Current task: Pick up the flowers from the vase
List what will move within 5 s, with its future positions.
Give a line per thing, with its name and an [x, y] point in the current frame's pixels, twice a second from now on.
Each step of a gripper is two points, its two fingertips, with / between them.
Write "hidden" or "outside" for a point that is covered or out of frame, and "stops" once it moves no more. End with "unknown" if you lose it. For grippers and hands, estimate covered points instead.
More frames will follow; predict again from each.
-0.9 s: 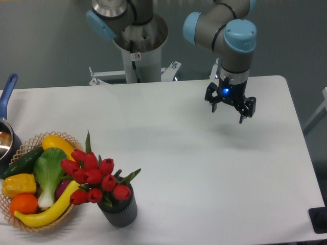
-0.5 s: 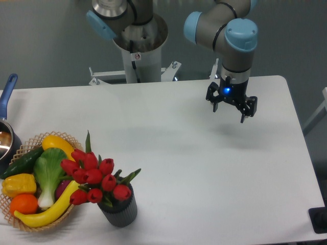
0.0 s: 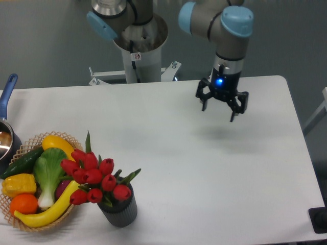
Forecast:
red tulip bouquet: [97, 178] [97, 178] [97, 178] [97, 178] [97, 178] [95, 177] [91, 180] [90, 181] [92, 176] [93, 172] [99, 161]
dark gray ribbed vase: [118, 204] [118, 204] [118, 204] [118, 204] [118, 204] [116, 204] [114, 199] [113, 193] [112, 192] [112, 190] [110, 187]
gripper: [232, 120]/[206, 110] [195, 121]/[167, 108] [150, 149]/[127, 127] [129, 174]/[109, 148] [124, 193]/[106, 165] [109, 195]/[93, 167] [98, 188]/[95, 183] [98, 186]/[98, 186] [101, 185]/[101, 185] [103, 180]/[103, 180] [99, 165]/[99, 165]

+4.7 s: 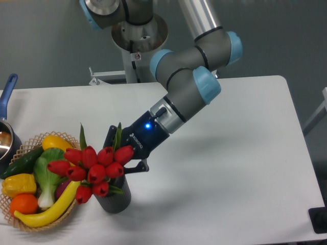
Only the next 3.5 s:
red tulip bouquet: [94, 170] [104, 154] [113, 138] [122, 128] [176, 134] [211, 156] [223, 149] [230, 146]
dark gray ribbed vase: [111, 189] [110, 186] [108, 183] stops
gripper: [99, 174]/[99, 174] [103, 160]/[103, 160] [114, 149]/[114, 149] [118, 143]/[118, 143] [163, 139]/[163, 139] [212, 159]/[212, 159] [235, 144]/[235, 144] [235, 130]/[235, 130]

